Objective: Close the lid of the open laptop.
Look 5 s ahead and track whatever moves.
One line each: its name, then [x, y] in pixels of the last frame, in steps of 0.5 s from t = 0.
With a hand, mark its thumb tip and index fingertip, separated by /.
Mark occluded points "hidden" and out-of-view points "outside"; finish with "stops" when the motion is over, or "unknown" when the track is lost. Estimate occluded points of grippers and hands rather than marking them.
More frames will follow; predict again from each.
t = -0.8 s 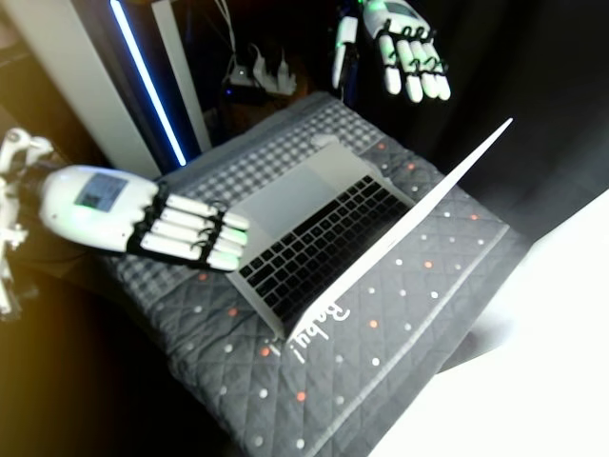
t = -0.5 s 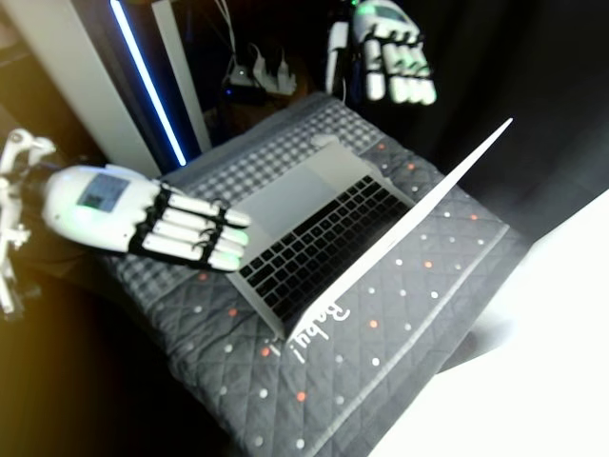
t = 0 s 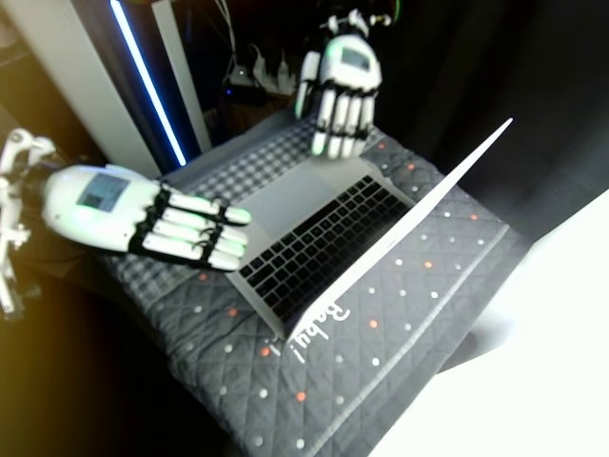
silver laptop: [325, 234] [325, 234] [325, 234] [325, 234] [325, 234] [326, 230] [322, 216] [308, 211] [307, 217] [308, 227] [308, 232]
left robot hand: [178, 205]/[249, 218] [176, 204]/[252, 215] [223, 195]/[316, 180] [283, 185]/[396, 138] [316, 195]/[442, 161] [322, 205]/[444, 201] [287, 171]/[365, 159] [252, 165]/[308, 167] [230, 187]/[279, 189] [221, 195]/[263, 202] [216, 196]/[258, 206]
right robot hand: [299, 116]/[317, 153] [292, 121]/[313, 160] [291, 123]/[313, 162] [291, 124]/[314, 161] [291, 125]/[314, 161] [291, 126]/[315, 161] [292, 123]/[316, 157] [301, 112]/[324, 137] [332, 85]/[350, 79] [357, 77]/[366, 71] [370, 74]/[375, 69]

